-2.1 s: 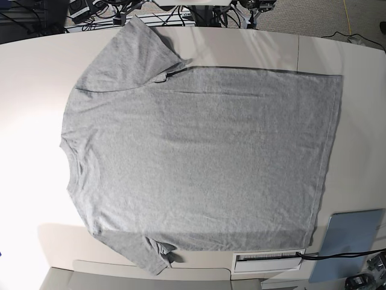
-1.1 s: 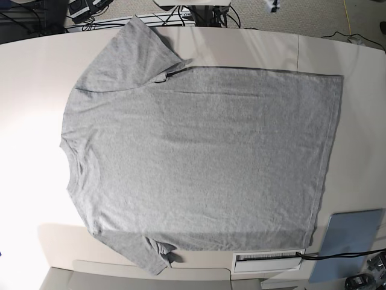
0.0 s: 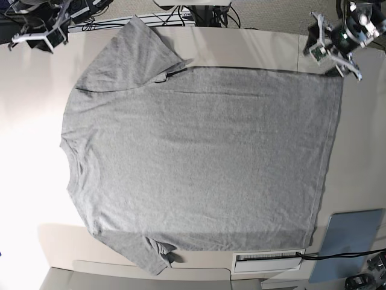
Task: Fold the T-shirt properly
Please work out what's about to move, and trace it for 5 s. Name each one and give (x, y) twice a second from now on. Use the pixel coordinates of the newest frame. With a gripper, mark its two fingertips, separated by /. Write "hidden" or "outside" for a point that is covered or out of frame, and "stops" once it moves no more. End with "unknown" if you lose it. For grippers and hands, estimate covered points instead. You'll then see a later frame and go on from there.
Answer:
grey T-shirt: (193, 151) (193, 151) (193, 152) (192, 152) (192, 152) (192, 152) (191, 150) (189, 142) (187, 130) (188, 142) (188, 150)
robot's left gripper: (332, 82)/(317, 63) (332, 88)/(322, 69) (337, 106)/(326, 88) (329, 96)/(328, 94) (327, 93)/(327, 92) (328, 93)/(327, 93) (328, 93)/(327, 93) (334, 71)/(333, 70) (339, 76)/(338, 75) (346, 106)/(345, 105) (338, 132)/(337, 131)
robot's right gripper: (87, 29)/(76, 38) (86, 38)/(75, 47) (80, 38)/(70, 48) (85, 39)/(78, 51) (101, 37)/(98, 48) (118, 45)/(116, 57) (120, 63)/(120, 64) (102, 35)/(102, 36) (91, 40)/(91, 41) (96, 87)/(95, 88) (102, 113)/(102, 114)

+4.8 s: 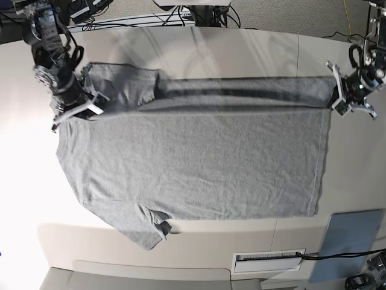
grey T-shirt: (188, 149) (188, 152) (188, 155) (188, 155) (188, 155) (188, 137) (187, 119) (187, 101) stops
robot's left gripper: (337, 118)/(336, 117) (333, 140)/(332, 139) (333, 144)/(332, 143) (345, 151)/(331, 142) (316, 120)/(315, 120) (308, 109)/(307, 109) (312, 73)/(311, 72) (323, 53)/(322, 52) (350, 131)/(337, 129) (343, 160)/(331, 161) (327, 160)/(316, 162)
robot's right gripper: (102, 102)/(102, 103) (101, 125)/(101, 126) (101, 127)/(101, 129) (101, 131)/(93, 142) (86, 126)/(86, 126) (93, 99)/(93, 99) (91, 57)/(90, 57) (81, 55)/(80, 55) (87, 111)/(70, 121) (111, 118)/(93, 128) (111, 117)/(94, 128)

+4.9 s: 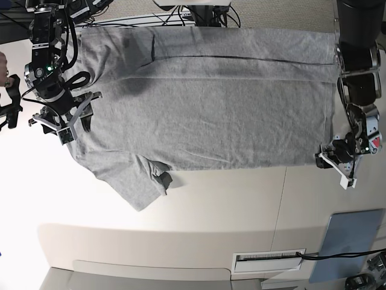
grey T-shirt: (187, 101) (187, 101) (187, 101) (187, 101) (186, 97) (185, 88) (183, 81) (181, 79) stops
robot's left gripper: (330, 159)/(319, 162) (317, 157)/(316, 157) (314, 156)/(313, 156) (314, 156)/(313, 156) (318, 168)/(318, 168) (330, 142)/(329, 142) (331, 101)/(330, 101) (331, 96)/(330, 96) (338, 97)/(326, 93) stops
robot's right gripper: (111, 117)/(94, 127) (108, 129)/(92, 138) (96, 160)/(82, 166) (89, 152)/(79, 156) (85, 167)/(84, 168) (75, 144)/(73, 144) (75, 106)/(74, 107) (76, 86)/(74, 87) (79, 86)/(69, 91) (97, 136)/(86, 140) (109, 137)/(100, 141)

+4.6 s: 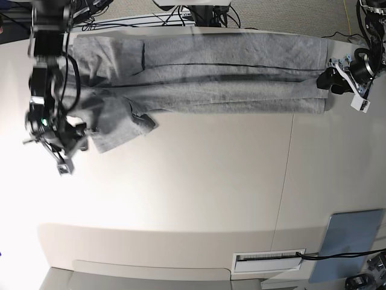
robot's left gripper: (339, 96)/(326, 92) (340, 95)/(326, 91) (340, 95)/(326, 91) (340, 94)/(326, 90) (340, 95)/(326, 91) (340, 96)/(327, 92) (340, 96)/(327, 92) (340, 96)/(327, 92) (340, 96)/(327, 92) (344, 93)/(331, 92) (326, 89)/(318, 88)
robot's right gripper: (103, 140)/(93, 143) (111, 136)/(103, 140) (103, 149)/(102, 149) (127, 61)/(127, 61) (153, 22)/(152, 23) (159, 23)/(153, 32) (109, 95)/(109, 95) (156, 75)/(156, 76) (146, 96)/(145, 96) (131, 100)/(131, 101) (130, 98)/(130, 98)

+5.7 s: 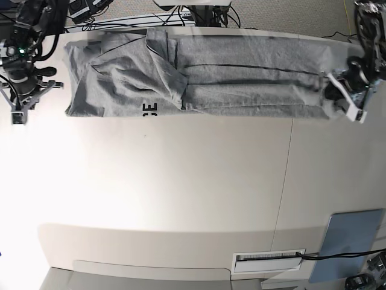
grey T-shirt: (205, 76) (183, 76) (168, 76) (168, 76) (168, 76) (168, 76) (168, 76) (169, 76) (157, 80) (145, 85) (151, 85)
robot's left gripper: (335, 102)/(332, 101) (246, 86)/(243, 85) (214, 93)/(210, 91) (224, 93)/(207, 83) (199, 55)/(186, 44) (208, 91)/(195, 79) (247, 110)/(234, 100) (248, 109)/(234, 100) (251, 104)/(236, 95) (262, 89)/(247, 83) (234, 86)/(219, 78)
robot's right gripper: (54, 106)/(54, 106) (54, 103)/(54, 103) (54, 104)/(54, 104) (54, 103)/(54, 103) (54, 103)/(54, 104) (51, 96)/(49, 97) (86, 74)/(70, 78) (110, 66)/(97, 70) (105, 78)/(104, 79) (78, 100)/(76, 101) (174, 79)/(172, 80)

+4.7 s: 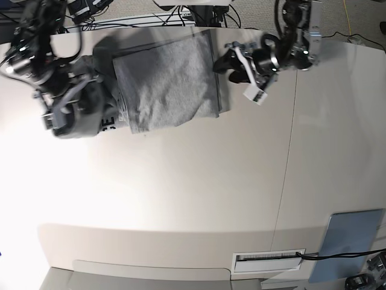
grey T-shirt: (140, 86) (158, 84) (172, 81) (173, 83) (173, 83) (173, 82) (179, 79) (185, 76) (190, 84) (193, 110) (202, 108)
robot's left gripper: (242, 82)/(228, 75) (234, 86)/(219, 79) (234, 86)/(219, 79) (270, 94)/(253, 86) (219, 106)/(202, 92) (196, 80)/(194, 77) (244, 52)/(240, 47) (251, 57)/(244, 51) (229, 65)/(225, 62) (258, 123)/(254, 121) (268, 108)/(265, 107)
robot's right gripper: (112, 101)/(110, 102) (201, 66)/(199, 67) (228, 56)/(217, 68) (197, 88)/(184, 99) (95, 101)/(81, 104) (95, 97)/(81, 100) (95, 102)/(80, 105) (100, 103)/(86, 106) (107, 102)/(93, 106) (135, 115)/(122, 121) (169, 110)/(158, 117)

